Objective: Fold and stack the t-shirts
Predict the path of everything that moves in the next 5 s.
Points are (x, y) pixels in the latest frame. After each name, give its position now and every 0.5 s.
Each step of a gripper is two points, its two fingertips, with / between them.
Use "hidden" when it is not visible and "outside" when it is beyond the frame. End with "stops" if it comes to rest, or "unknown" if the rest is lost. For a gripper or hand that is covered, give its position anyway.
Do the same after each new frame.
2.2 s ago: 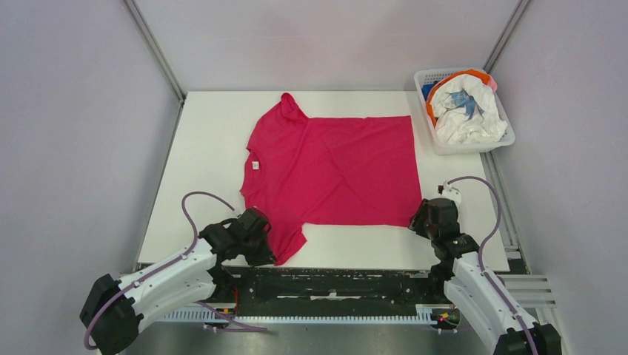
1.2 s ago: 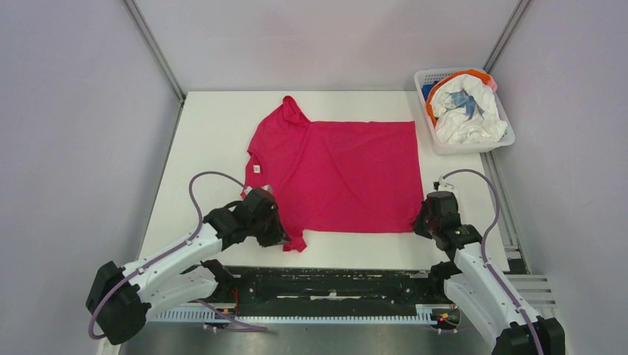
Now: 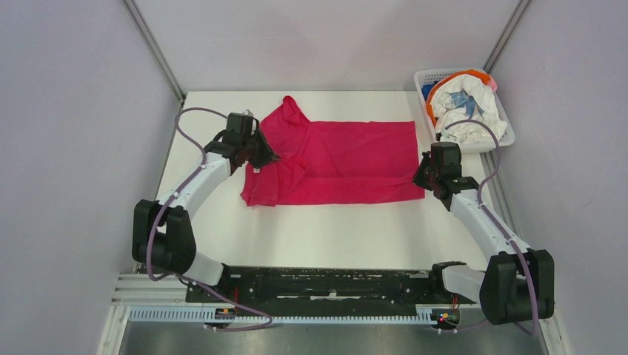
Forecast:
red t-shirt: (330, 161) (330, 158) (330, 158) (330, 158) (330, 158) (329, 158) (327, 164) (327, 183) (327, 187) stops
robot's left gripper: (278, 158)/(278, 158) (281, 141)/(282, 141) (259, 148)/(281, 138) (239, 193)/(261, 183) (244, 189)/(249, 187) (244, 187)/(244, 187) (235, 191)/(235, 191) (226, 223)/(226, 223) (222, 222)/(223, 221) (212, 215)/(231, 194) (268, 187)/(290, 174)
robot's right gripper: (415, 176)/(415, 176) (415, 169)/(417, 169) (405, 156)/(430, 164) (406, 183)/(432, 190) (408, 194)/(428, 199) (416, 197)/(417, 197) (422, 202)/(423, 202) (427, 218)/(428, 218) (426, 221)/(426, 221) (415, 208)/(443, 216) (416, 176)/(444, 181)

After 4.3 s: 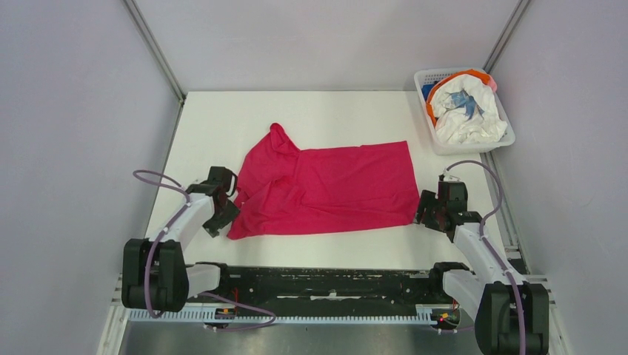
robot's left gripper: (217, 233)/(230, 220) (244, 187)/(265, 170) (273, 187)/(295, 175) (275, 169)/(297, 157) (266, 151)/(289, 142) (262, 121)/(281, 112) (270, 127)/(279, 123) (274, 129)/(274, 129) (266, 134)/(266, 134) (263, 143)/(263, 143) (259, 154)/(259, 154)
robot's right gripper: (415, 218)/(434, 223) (418, 184)/(447, 190) (414, 178)/(442, 182) (415, 179)/(443, 184) (412, 178)/(439, 183) (405, 150)/(431, 155) (396, 128)/(420, 132) (392, 128)/(413, 132) (398, 139)/(410, 140) (400, 142)/(406, 143) (406, 140)/(406, 140)

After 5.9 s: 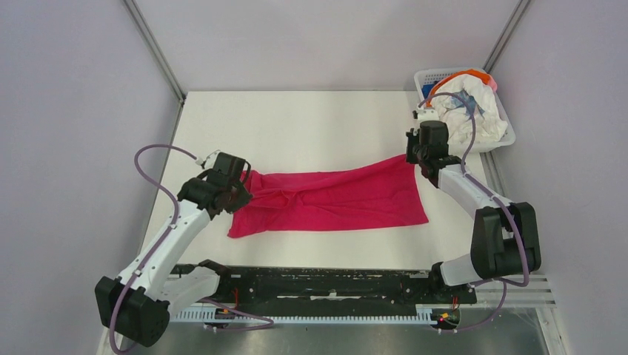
red t-shirt: (332, 200) (331, 201) (330, 197) (328, 189) (327, 182) (332, 177) stops
robot's left gripper: (246, 201)/(246, 201) (248, 229)/(251, 228) (240, 221)/(264, 206) (266, 202)/(287, 188) (277, 159)/(295, 144) (334, 112)/(344, 95) (332, 108)/(344, 91) (322, 106)/(342, 93) (286, 186)/(310, 177) (284, 224)/(308, 218) (289, 245)/(312, 242)
robot's right gripper: (410, 150)/(411, 150) (412, 163)/(412, 163) (412, 180)/(441, 185) (372, 183)/(396, 179) (365, 208)/(387, 201) (332, 258)/(343, 237) (332, 244)/(350, 225) (334, 240)/(354, 225) (328, 264)/(343, 243) (339, 245)/(361, 228) (357, 223)/(383, 218)

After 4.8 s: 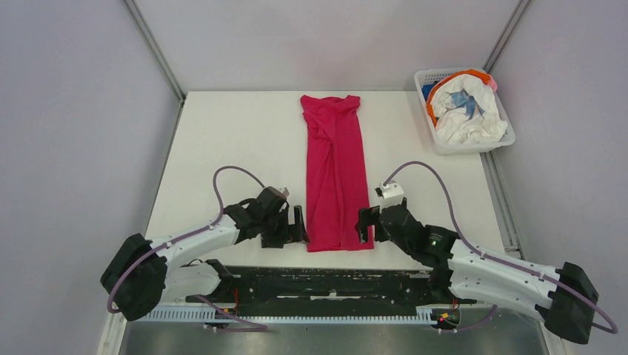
red t-shirt: (336, 174) (336, 174) (336, 174) (335, 178) (333, 182) (333, 183) (333, 168) (333, 157) stops
robot's left gripper: (284, 245)/(308, 241) (297, 247)/(318, 246) (308, 244)/(320, 243) (311, 243)/(313, 243) (311, 249)/(311, 249) (307, 254)/(307, 254) (313, 208)/(313, 208) (315, 168)/(315, 168) (309, 156)/(310, 156) (291, 149)/(313, 138) (275, 195)/(297, 186)
robot's right gripper: (355, 227)/(381, 219) (360, 225)/(386, 220) (365, 230)/(391, 227) (361, 242)/(384, 237) (364, 246)/(367, 246) (361, 254)/(361, 254) (361, 210)/(361, 210) (357, 168)/(357, 168) (358, 154)/(359, 154) (348, 149)/(371, 146) (322, 183)/(341, 171)

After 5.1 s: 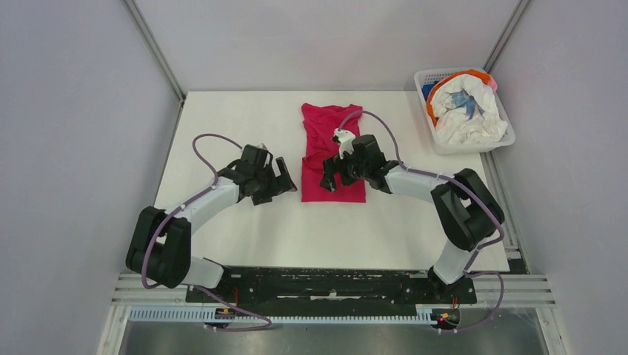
red t-shirt: (333, 154) (333, 154) (333, 154) (333, 154) (333, 154) (334, 159) (332, 184) (332, 173) (333, 162) (333, 154) (332, 146)
robot's left gripper: (273, 198)/(295, 188) (272, 198)/(294, 188) (275, 198)/(297, 189) (298, 205)/(310, 201) (309, 201)/(309, 201) (304, 206)/(304, 206) (297, 239)/(297, 239) (302, 216)/(302, 216) (303, 154)/(303, 154) (308, 123)/(308, 123) (310, 117)/(310, 117)
robot's right gripper: (321, 184)/(339, 173) (315, 158)/(336, 149) (334, 143)/(357, 137) (357, 194)/(379, 192) (353, 203)/(366, 201) (355, 208)/(356, 208) (357, 238)/(357, 238) (353, 217)/(353, 217) (357, 161)/(358, 161) (359, 134)/(359, 134) (357, 127)/(361, 127)

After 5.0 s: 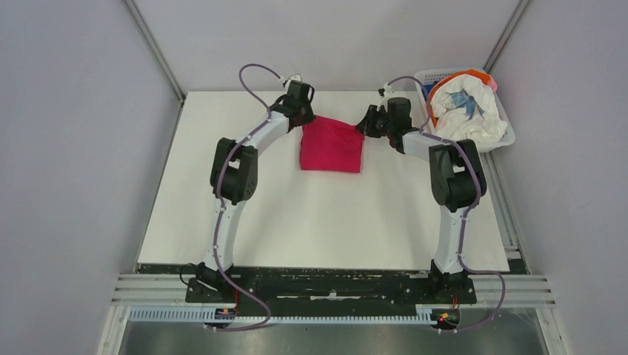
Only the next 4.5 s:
red t-shirt: (332, 145) (332, 145) (332, 145) (332, 146) (311, 140) (256, 119) (231, 109) (210, 106) stops
robot's left gripper: (310, 117)/(310, 117) (295, 119)/(317, 110) (297, 138)/(314, 132) (313, 142)/(313, 142) (291, 135)/(291, 135) (232, 106)/(232, 106) (211, 93)/(211, 93) (180, 83)/(202, 84) (217, 86)/(241, 85) (261, 140)/(288, 137)
robot's right gripper: (357, 127)/(361, 127) (350, 118)/(369, 116) (350, 147)/(368, 143) (370, 166)/(394, 160) (391, 174)/(419, 170) (400, 174)/(429, 172) (404, 176)/(434, 175) (404, 179)/(433, 178) (403, 177)/(432, 179) (400, 178)/(428, 181)

